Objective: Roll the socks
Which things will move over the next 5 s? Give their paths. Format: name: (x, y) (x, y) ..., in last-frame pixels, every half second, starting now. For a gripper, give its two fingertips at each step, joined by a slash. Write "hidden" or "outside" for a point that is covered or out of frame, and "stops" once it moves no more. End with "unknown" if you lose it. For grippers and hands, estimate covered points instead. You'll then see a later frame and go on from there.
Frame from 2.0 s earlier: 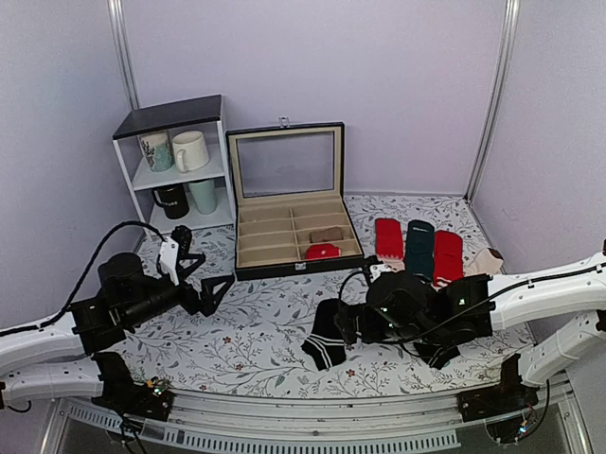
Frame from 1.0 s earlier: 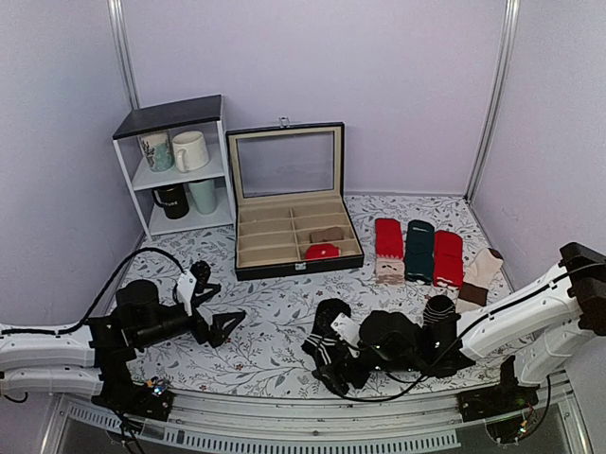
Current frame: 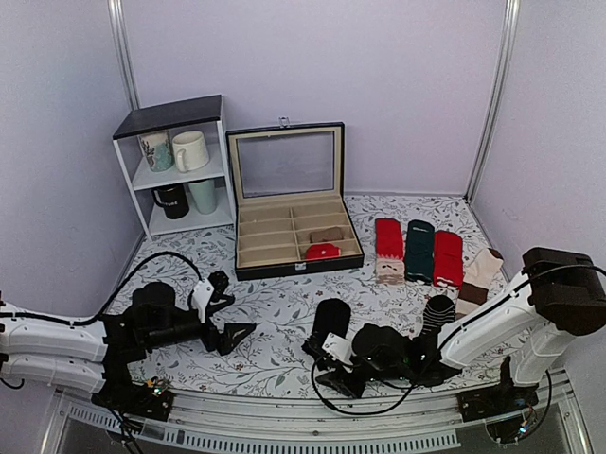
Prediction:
robot's left gripper: (235, 301)/(255, 327) (237, 303)/(257, 330) (240, 306)/(260, 333) (241, 307)/(261, 334) (244, 307)/(262, 337) (269, 334)/(272, 368) (297, 338)/(298, 372) (315, 344)/(313, 378) (323, 355)/(321, 381) (326, 356)/(324, 375) (328, 354)/(327, 379)
robot's right gripper: (316, 379)/(324, 363) (316, 370)/(324, 354) (316, 371)/(323, 354) (314, 372)/(320, 358) (318, 364)/(319, 363) (320, 363)/(320, 362) (321, 363)/(321, 363) (327, 365)/(328, 365) (330, 368)/(331, 367) (335, 367)/(336, 367) (339, 365)/(339, 365)

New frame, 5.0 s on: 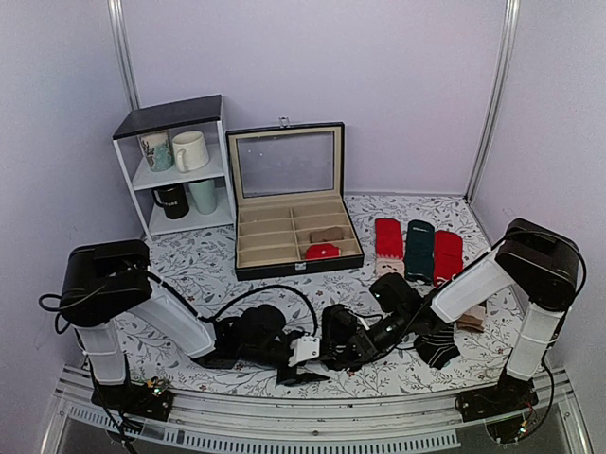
robot's left gripper: (328, 354)/(327, 379) (329, 354)/(328, 381) (326, 350)/(325, 382) (334, 360)/(332, 381) (337, 360)/(337, 370) (335, 364)/(336, 365) stops
robot's right gripper: (339, 365)/(339, 365) (339, 365)/(339, 365) (339, 365)/(340, 365) (340, 366)/(341, 366) (341, 366)/(341, 366) (343, 364)/(344, 364) (346, 344)/(352, 340) (353, 366)/(358, 349) (348, 371)/(353, 354) (346, 371)/(352, 356) (346, 364)/(347, 362)

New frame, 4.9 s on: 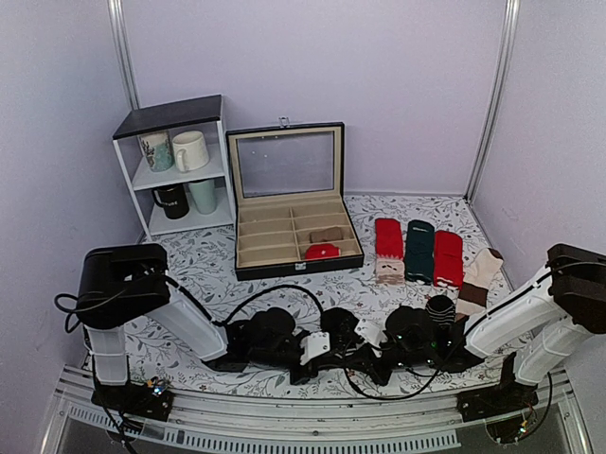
robot's left gripper: (338, 363)/(338, 363) (309, 364)/(309, 369) (317, 364)/(317, 379) (333, 369)/(333, 383) (335, 365)/(335, 378) (337, 367)/(337, 373) (338, 370)/(338, 371) (330, 369)/(330, 370) stops
robot's right gripper: (346, 364)/(347, 362) (345, 361)/(346, 360) (342, 365)/(343, 365) (344, 368)/(345, 368) (344, 368)/(345, 368) (344, 368)/(345, 369) (340, 365)/(347, 368) (351, 338)/(357, 333) (345, 375)/(350, 357) (338, 379)/(342, 361) (335, 372)/(340, 354)

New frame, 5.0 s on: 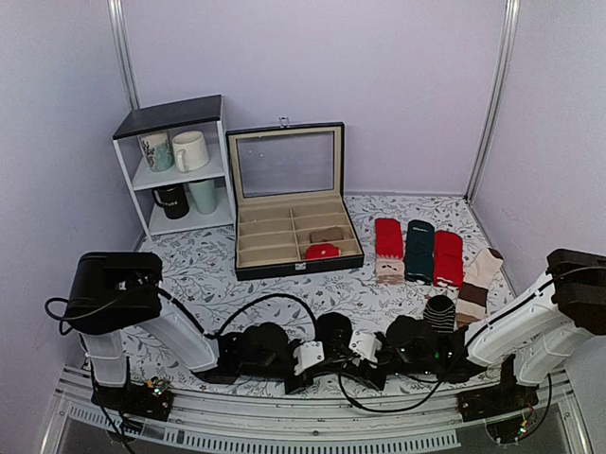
black sock with white cuff stripes: (334, 341) (334, 341) (335, 341) (336, 341) (337, 341) (338, 342) (339, 342) (344, 344) stops
robot's left gripper: (331, 370)/(331, 371) (331, 369)/(331, 370) (332, 370)/(332, 371) (333, 370)/(333, 370) (334, 370)/(334, 370) (333, 369)/(334, 373) (320, 354)/(321, 368) (321, 360)/(321, 376) (334, 358)/(334, 375) (341, 357)/(342, 371) (340, 365)/(341, 366)
robot's right gripper: (335, 372)/(341, 354) (339, 375)/(346, 357) (351, 374)/(358, 351) (345, 375)/(349, 353) (342, 383)/(345, 364) (345, 369)/(347, 366) (342, 369)/(343, 366) (352, 369)/(354, 368) stops

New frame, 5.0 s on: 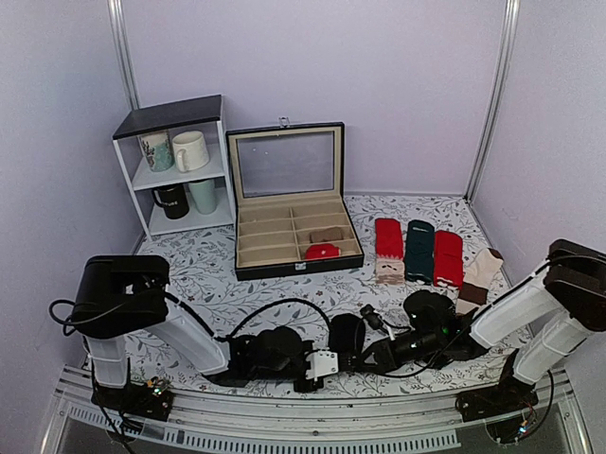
robot's right gripper: (353, 365)/(358, 363) (362, 371)/(368, 353) (346, 375)/(353, 354) (340, 372)/(346, 357) (348, 369)/(357, 349) (348, 371)/(357, 351) (347, 368)/(353, 356) (362, 372)/(372, 354) (357, 368)/(365, 347) (349, 368)/(355, 349) (355, 370)/(360, 357)

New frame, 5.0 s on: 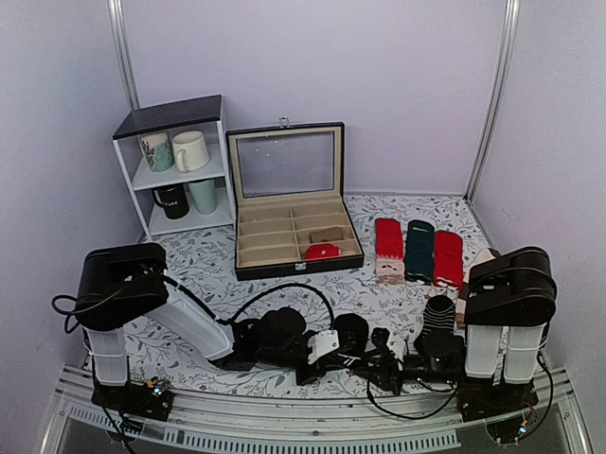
black sock with white cuff stripes: (349, 340) (349, 341) (349, 343) (350, 346) (351, 348) (351, 349) (351, 349) (351, 349) (346, 354) stops
robot's left gripper: (341, 365)/(341, 366) (341, 366)/(341, 367) (323, 354)/(325, 367) (321, 354)/(322, 369) (328, 364)/(329, 380) (329, 358)/(331, 375) (334, 370)/(335, 370) (332, 372)/(333, 373) (314, 367)/(315, 383) (328, 365)/(328, 381) (327, 370)/(327, 385)
robot's right gripper: (355, 370)/(360, 357) (349, 364)/(351, 359) (350, 366)/(351, 364) (353, 371)/(354, 370) (351, 371)/(352, 371) (351, 372)/(352, 371) (351, 372)/(352, 371) (351, 373)/(353, 372) (350, 378)/(351, 376) stops

